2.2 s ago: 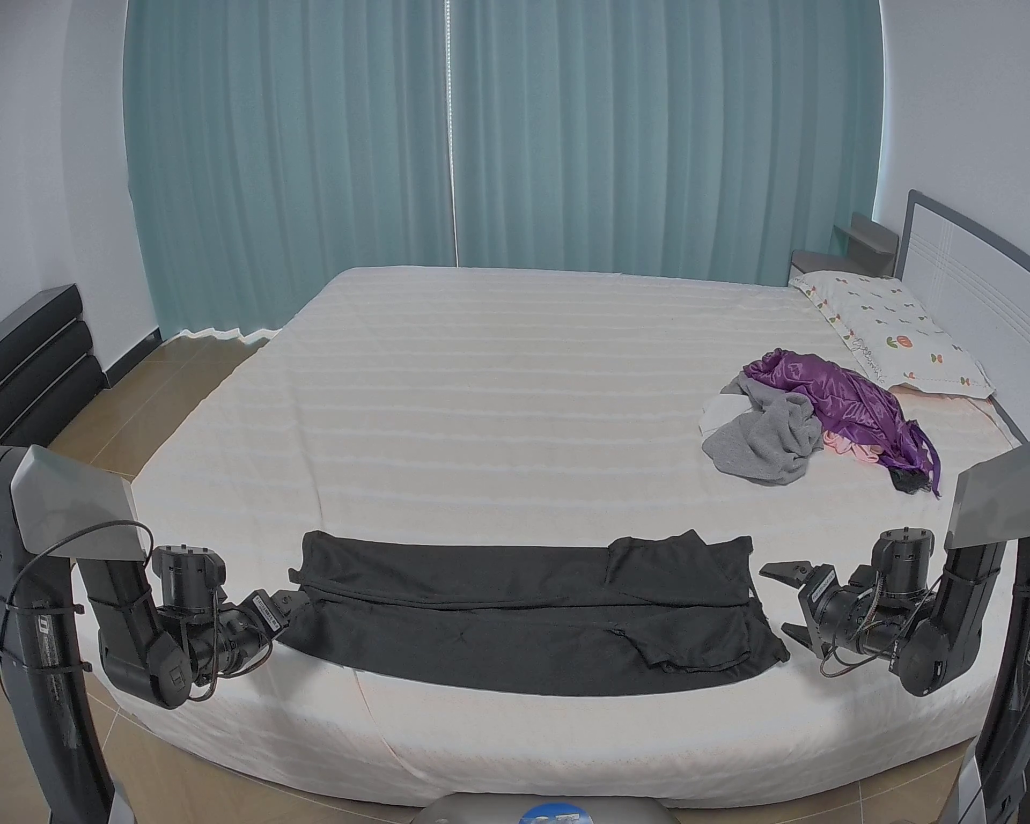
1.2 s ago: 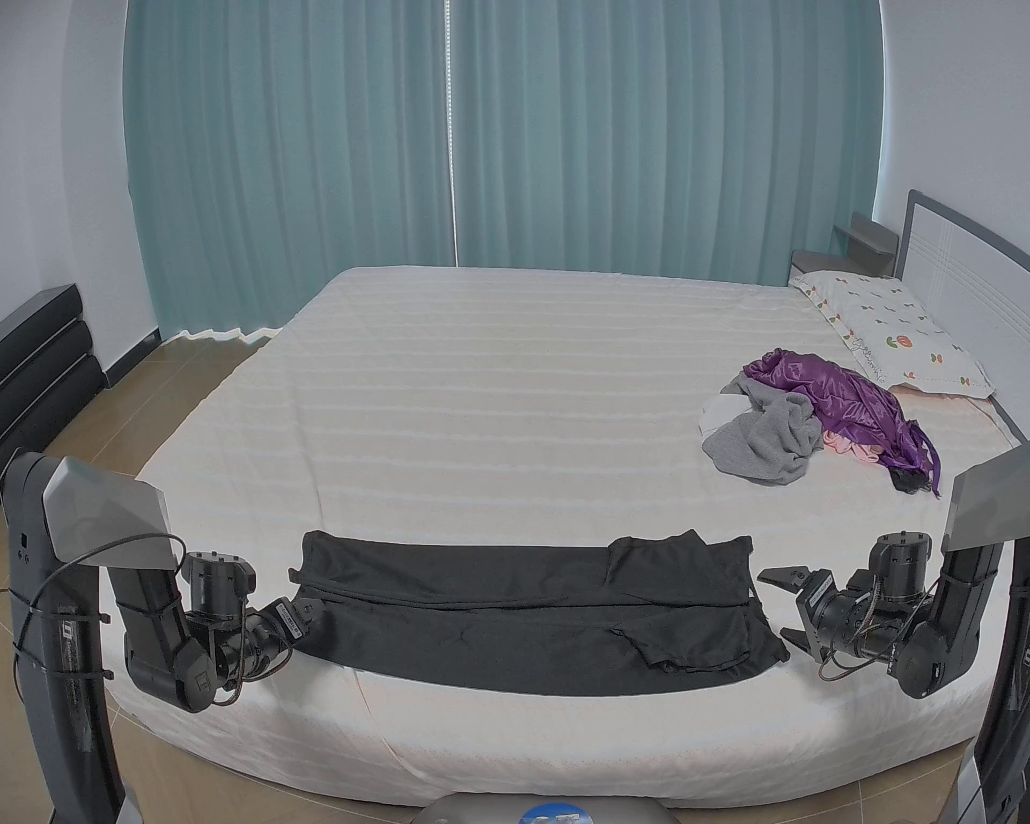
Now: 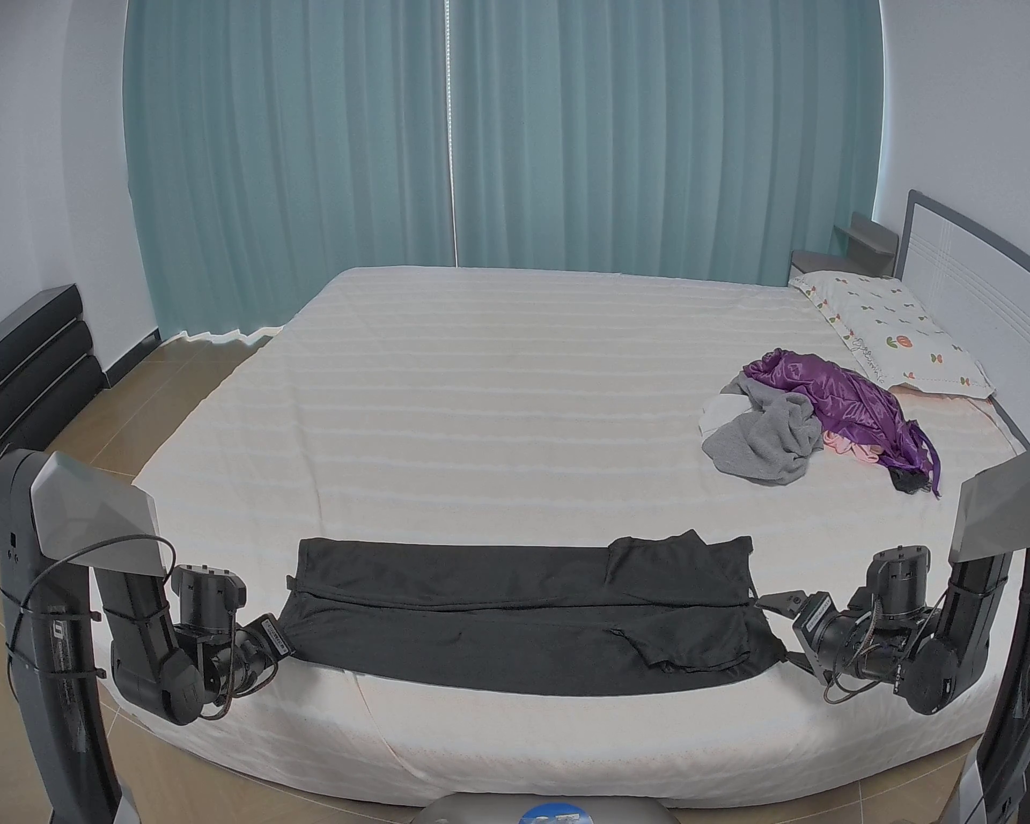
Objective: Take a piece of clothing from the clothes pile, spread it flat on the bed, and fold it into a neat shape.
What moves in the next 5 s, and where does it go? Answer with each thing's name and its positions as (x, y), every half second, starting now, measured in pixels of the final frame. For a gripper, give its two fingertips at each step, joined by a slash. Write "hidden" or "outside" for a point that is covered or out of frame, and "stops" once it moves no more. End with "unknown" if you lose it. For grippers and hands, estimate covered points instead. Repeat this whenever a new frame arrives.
black garment: (533, 615) (533, 615) (533, 614) (533, 613) (534, 614) (534, 628) (534, 637) stops
robot's left gripper: (271, 639)/(274, 637) (270, 639)/(274, 637) (271, 639)/(274, 637) (271, 639)/(274, 637) (265, 647)/(269, 645) (259, 664)/(262, 663) (252, 678)/(279, 671) (234, 653)/(293, 631) (264, 617)/(317, 587) (290, 607)/(302, 600) (290, 592)/(293, 590)
robot's right gripper: (762, 603)/(790, 653) (753, 623)/(791, 668) (770, 642)/(774, 646) (782, 647)/(785, 650) (791, 647)/(794, 650) (799, 656)/(802, 659) (791, 671)/(803, 679) (804, 614)/(845, 651) (802, 583)/(833, 631) (772, 580)/(805, 628) (727, 590)/(768, 633)

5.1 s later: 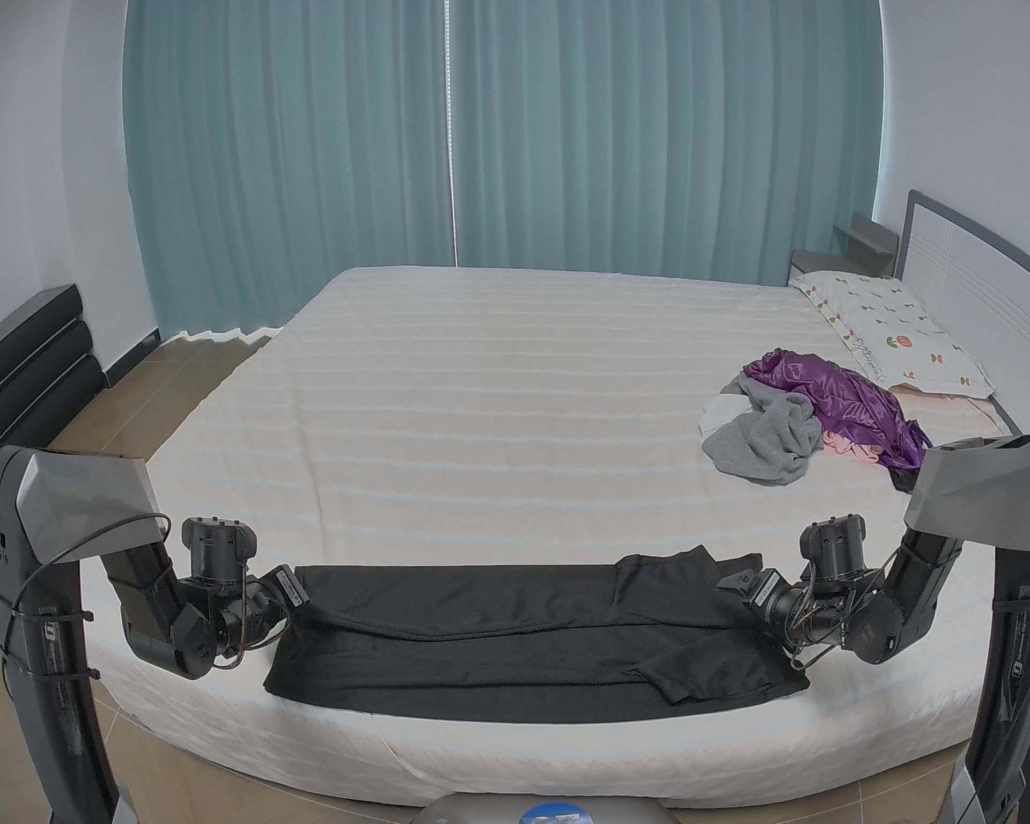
black garment: (534, 639) (534, 639) (533, 635) (529, 618) (528, 613) (531, 622) (533, 631) (534, 638) stops
robot's left gripper: (290, 591)/(293, 589) (289, 590)/(292, 589) (287, 567)/(290, 565) (285, 491)/(288, 489) (279, 479)/(282, 477) (281, 476)/(284, 474) (281, 539)/(284, 537) (281, 587)/(284, 585) (281, 604)/(284, 602) (276, 615)/(293, 606) (257, 586)/(306, 555)
robot's right gripper: (723, 587)/(765, 630) (740, 601)/(745, 605) (749, 579)/(751, 582) (757, 515)/(759, 518) (758, 504)/(760, 507) (753, 495)/(755, 499) (756, 557)/(758, 560) (755, 601)/(758, 603) (757, 608)/(760, 610) (754, 618)/(762, 624) (739, 558)/(782, 595)

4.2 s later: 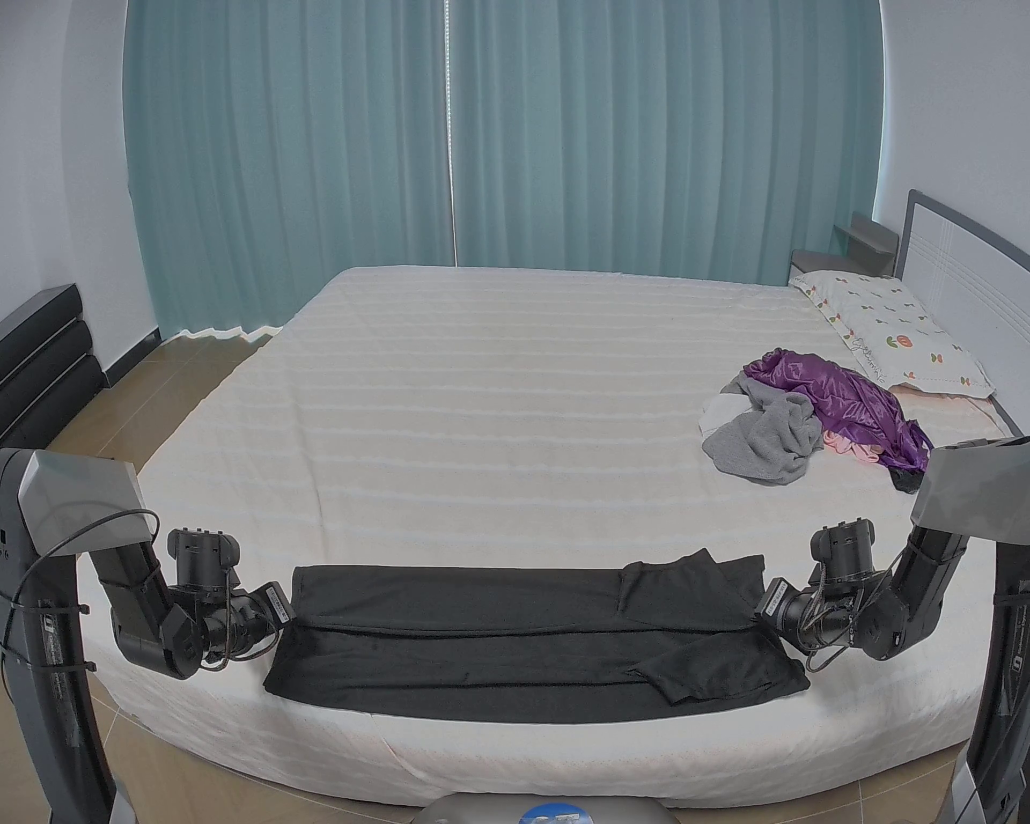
robot's left gripper: (281, 609)/(285, 607) (260, 623)/(310, 595) (267, 573)/(315, 542) (300, 567)/(315, 558) (294, 558)/(296, 556) (295, 561)/(298, 560) (296, 559)/(298, 558) (273, 571)/(316, 533) (265, 565)/(304, 523) stops
robot's right gripper: (757, 615)/(760, 617) (739, 599)/(779, 629) (733, 544)/(774, 582) (731, 547)/(769, 585) (739, 538)/(775, 578) (744, 552)/(763, 571) (757, 556)/(759, 559) (742, 539)/(777, 578) (730, 595)/(772, 616) (727, 618)/(769, 632) (747, 634)/(754, 635)

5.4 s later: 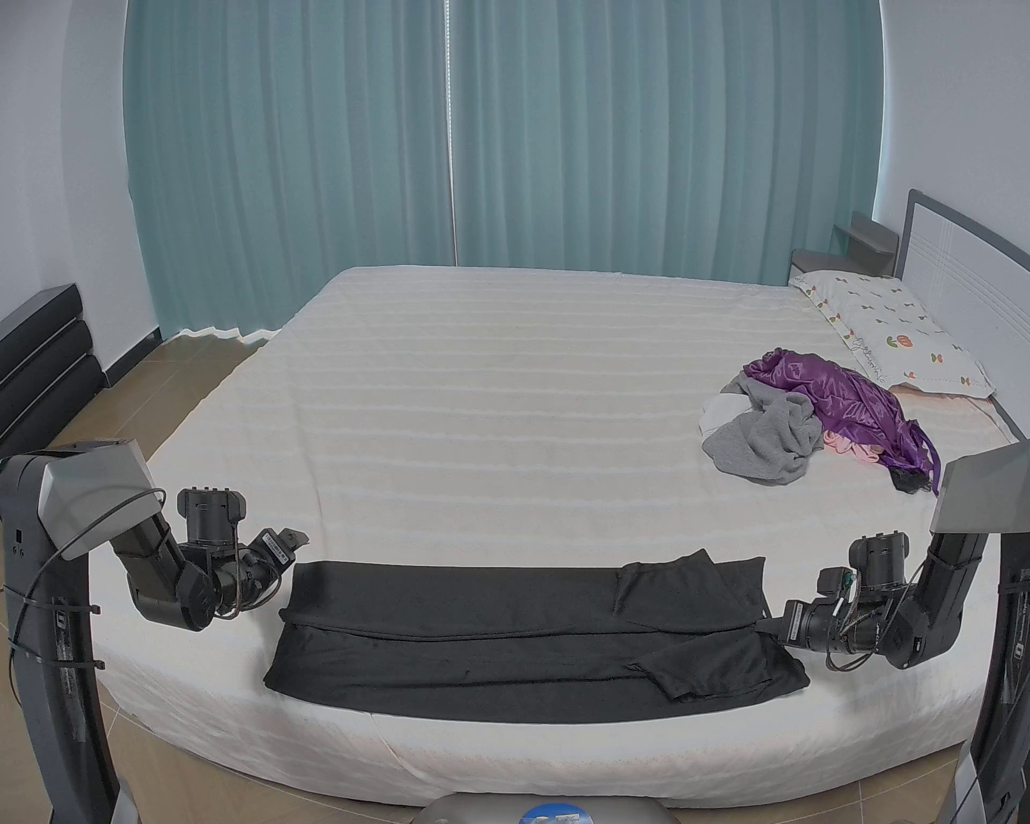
robot's left gripper: (263, 580)/(304, 538) (258, 585)/(303, 547) (272, 607)/(322, 577) (289, 616)/(343, 594) (271, 614)/(327, 595) (277, 609)/(335, 591) (298, 636)/(358, 623) (297, 640)/(357, 628) (308, 625)/(311, 625) (298, 618)/(301, 617) (298, 619)/(304, 618)

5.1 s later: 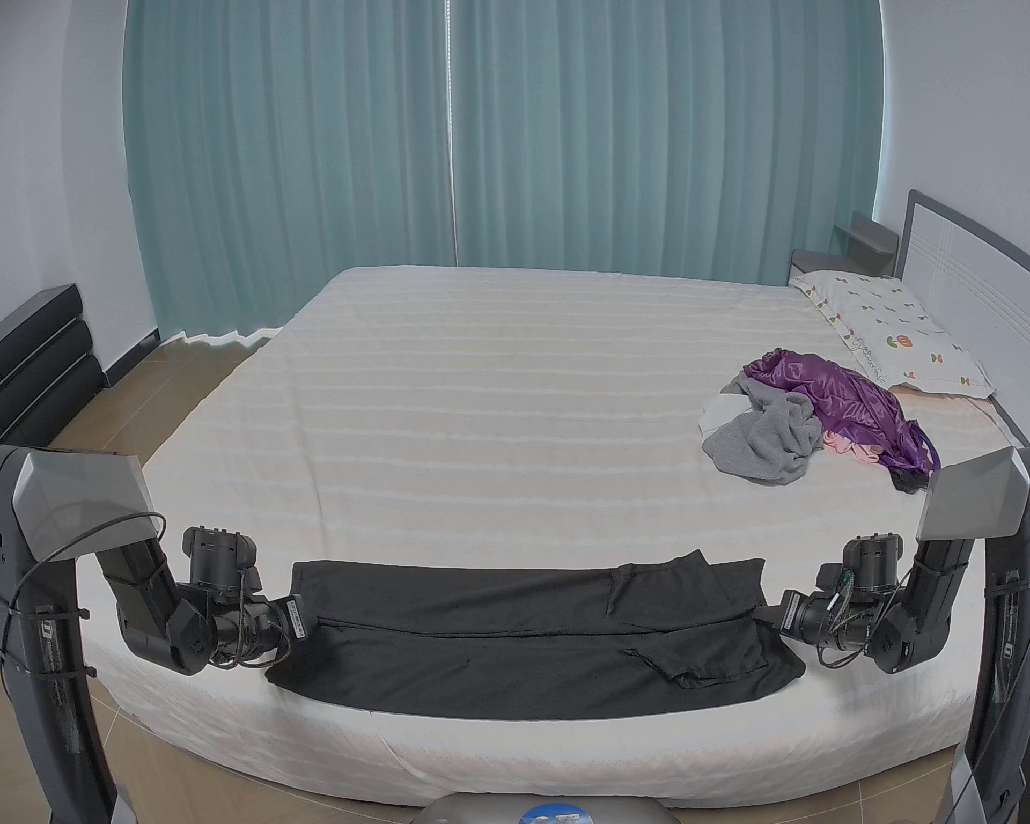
robot's left gripper: (292, 622)/(312, 617) (265, 620)/(325, 603) (248, 593)/(307, 573) (248, 597)/(305, 576) (256, 610)/(312, 588) (274, 608)/(328, 587) (288, 617)/(345, 606) (311, 620)/(331, 617) (316, 617)/(321, 616) (318, 610)/(322, 608) (322, 588)/(326, 586)
robot's right gripper: (756, 613)/(764, 616) (738, 573)/(778, 598) (725, 588)/(766, 614) (749, 605)/(751, 606) (760, 608)/(763, 610) (744, 591)/(784, 620) (747, 585)/(785, 616) (746, 586)/(784, 617) (753, 577)/(788, 613) (761, 570)/(793, 609) (759, 570)/(792, 609)

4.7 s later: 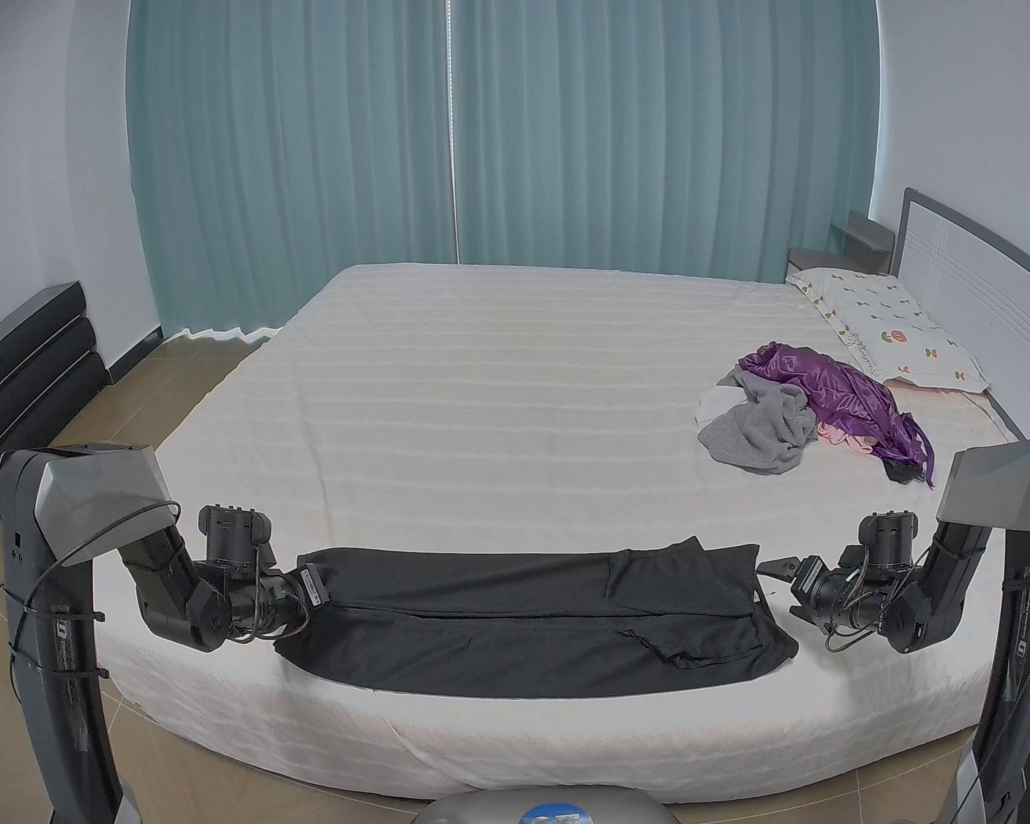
black garment: (533, 620) (534, 616) (521, 615) (500, 615) (475, 618) (433, 618) (417, 625) (410, 631) (438, 631) (467, 631) (484, 631)
robot's left gripper: (319, 593)/(323, 591) (323, 585)/(327, 582) (325, 582)/(330, 580) (330, 561)/(334, 558) (359, 547)/(364, 545) (418, 542)/(424, 541) (452, 571)/(485, 563) (422, 597)/(493, 576) (367, 606)/(415, 559) (354, 612)/(394, 559) (355, 612)/(395, 558)
robot's right gripper: (760, 570)/(792, 609) (759, 571)/(791, 610) (759, 572)/(791, 610) (759, 571)/(791, 610) (759, 571)/(791, 610) (758, 571)/(791, 610) (758, 573)/(791, 611) (758, 574)/(791, 612) (758, 574)/(791, 612) (758, 572)/(791, 610) (733, 573)/(771, 610)

